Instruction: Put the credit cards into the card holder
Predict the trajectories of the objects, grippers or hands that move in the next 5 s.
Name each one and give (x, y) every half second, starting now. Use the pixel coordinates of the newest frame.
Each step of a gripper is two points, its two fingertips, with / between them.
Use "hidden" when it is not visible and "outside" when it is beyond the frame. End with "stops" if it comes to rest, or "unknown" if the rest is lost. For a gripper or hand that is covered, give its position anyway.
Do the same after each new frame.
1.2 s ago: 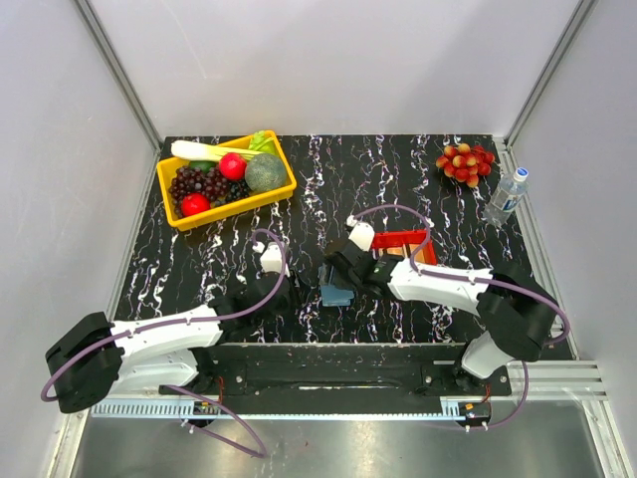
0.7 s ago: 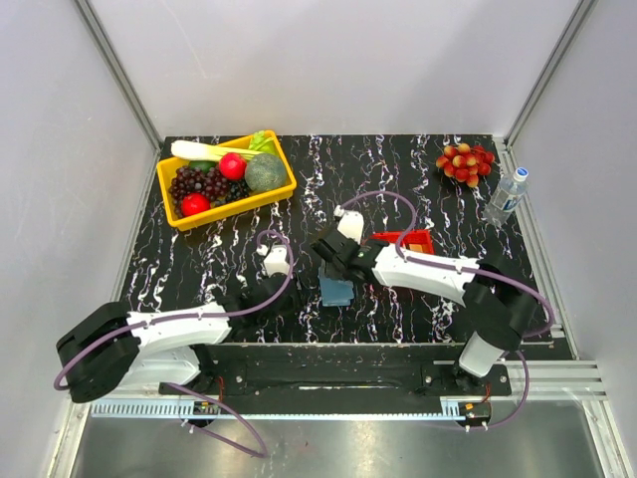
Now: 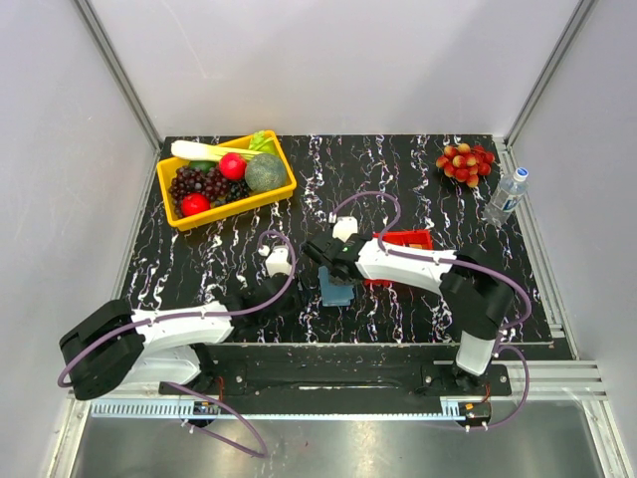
robot's left gripper: (303, 292)/(310, 292) (304, 293)/(311, 293) (306, 294)/(312, 294) (306, 294)/(313, 294) (315, 291)/(321, 292) (324, 290)/(330, 290) stops

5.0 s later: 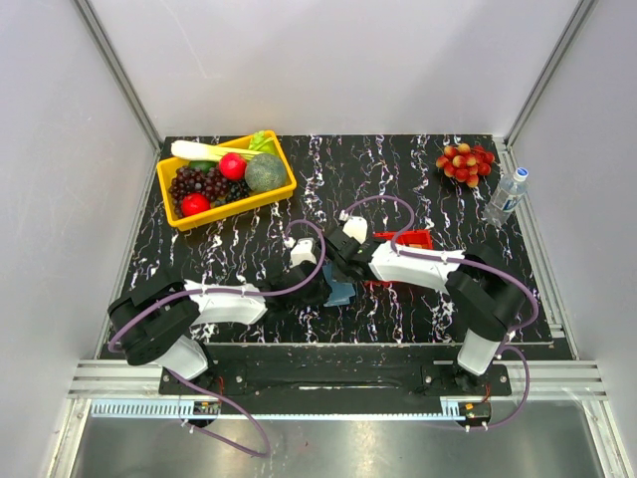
blue card holder: (338, 285) (338, 285) (338, 285) (337, 285) (336, 285) (334, 285) hidden (330, 282) (330, 287) (330, 296) (328, 302)
robot's left gripper: (326, 289)/(330, 289) (327, 289)/(330, 289) (327, 289)/(330, 289) (328, 289)/(331, 289) (328, 289)/(331, 289) (327, 289)/(330, 289) (326, 290)/(329, 289) (324, 292)/(326, 291) (316, 300)/(318, 299) (293, 291)/(311, 284) (309, 294)/(320, 292)
robot's right gripper: (342, 276)/(342, 276) (343, 275)/(343, 275) (342, 276)/(342, 276) (341, 273)/(341, 273) (340, 273)/(340, 273) (340, 274)/(340, 274) (339, 274)/(339, 274) (337, 274)/(337, 274) (329, 277)/(329, 277) (335, 274)/(347, 279) (346, 302)/(353, 304)

